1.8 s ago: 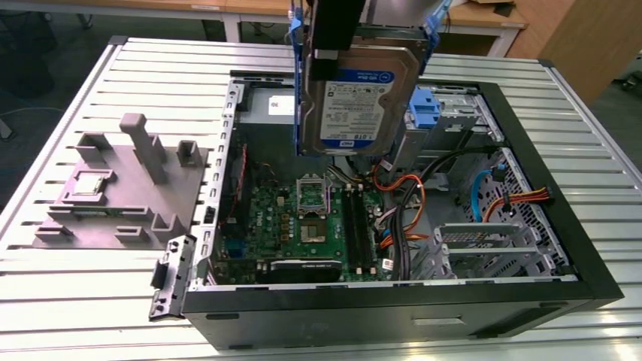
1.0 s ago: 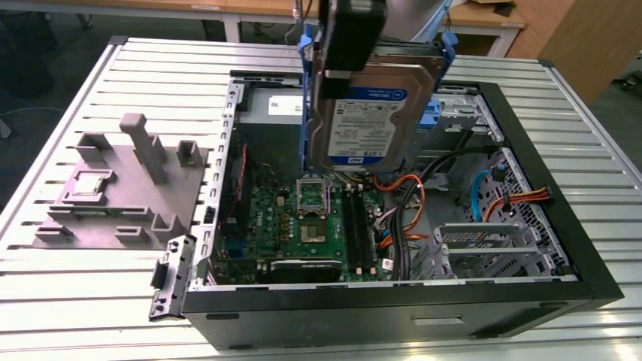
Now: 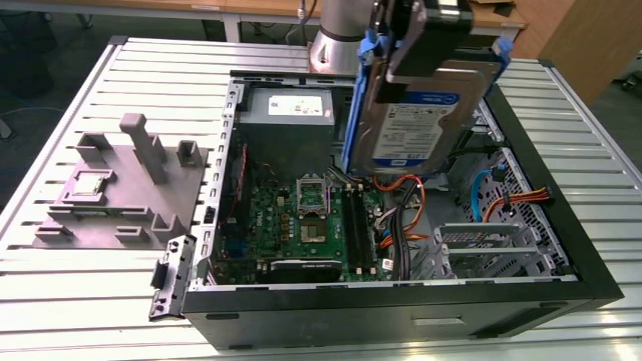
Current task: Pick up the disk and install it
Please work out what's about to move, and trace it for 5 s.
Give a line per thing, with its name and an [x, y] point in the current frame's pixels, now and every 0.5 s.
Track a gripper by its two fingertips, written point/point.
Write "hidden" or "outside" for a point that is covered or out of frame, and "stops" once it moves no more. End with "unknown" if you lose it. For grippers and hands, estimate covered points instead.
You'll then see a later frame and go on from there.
hard disk in blue caddy: [418, 109] [429, 118] [440, 126] [451, 135] [464, 142] [483, 148] [497, 155] [507, 161] [513, 170] [517, 173] [519, 174]
gripper: [382, 76]/[386, 97] [398, 80]/[404, 100] [403, 93]/[409, 115] [410, 107]/[416, 131] [425, 113]/[432, 138] [446, 117]/[455, 141] [467, 121]/[477, 145] [478, 128]/[488, 153] [487, 141]/[498, 166] [494, 143]/[505, 168] [494, 143]/[505, 168]

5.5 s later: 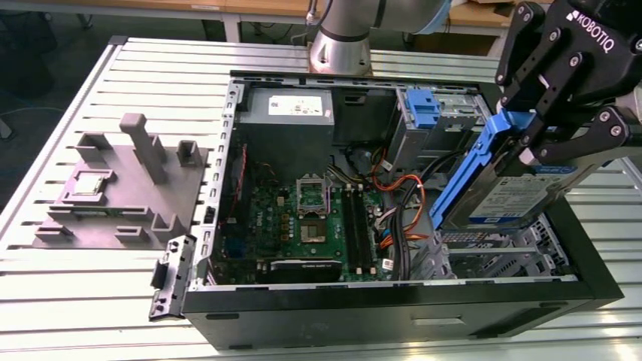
hard disk in blue caddy: [519, 174] [521, 177] [524, 179] [527, 182] [529, 184] [530, 188] [529, 191] [528, 193] [527, 196] [512, 211] [498, 226]
gripper: [494, 143]/[506, 168] [497, 143]/[508, 168] [501, 147]/[513, 172] [502, 151]/[514, 176] [505, 154]/[516, 179] [506, 158]/[517, 182] [506, 160]/[517, 185] [505, 163]/[516, 188] stops

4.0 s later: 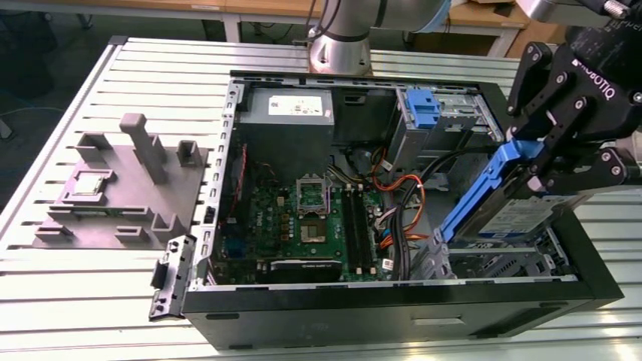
hard disk in blue caddy: [527, 196] [512, 211] [498, 226] [484, 241] [472, 254] stops
gripper: [504, 166]/[515, 191] [503, 168]/[514, 193] [504, 168]/[515, 193] [504, 168]/[515, 193] [503, 165]/[517, 196] [500, 169]/[513, 200] [497, 180]/[506, 203] [495, 198]/[496, 200] [491, 204]/[491, 204] [487, 209]/[487, 209] [483, 214]/[483, 214]

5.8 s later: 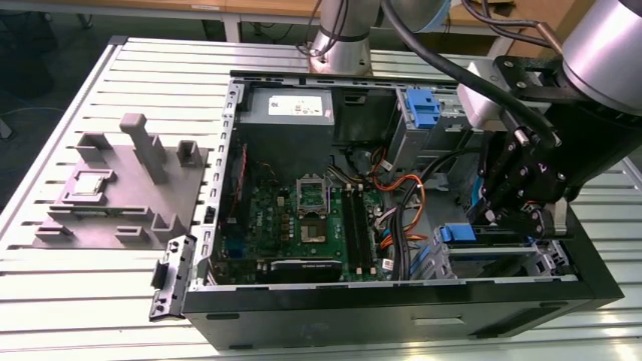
gripper: [479, 219]/[479, 219] [478, 219]/[478, 219] [478, 219]/[478, 219] [481, 219]/[481, 219] [494, 219]/[495, 219] [496, 219]/[496, 219] [499, 214]/[499, 214] [513, 211]/[513, 211] [527, 208]/[527, 208] [527, 208]/[527, 208] [532, 208]/[533, 208]

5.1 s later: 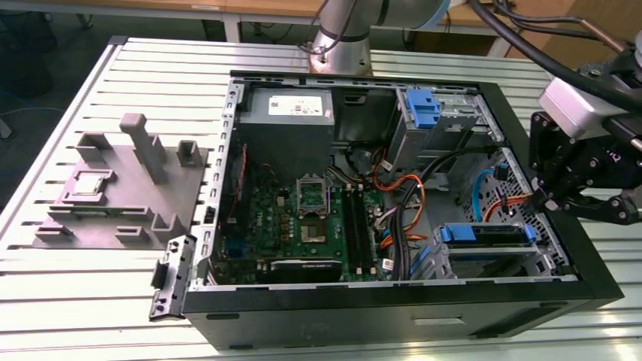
gripper: [533, 208]/[533, 209] [536, 208]/[536, 208] [541, 202]/[541, 203] [537, 191]/[537, 191] [538, 192]/[538, 192] [537, 191]/[541, 196] [534, 184]/[550, 202] stops

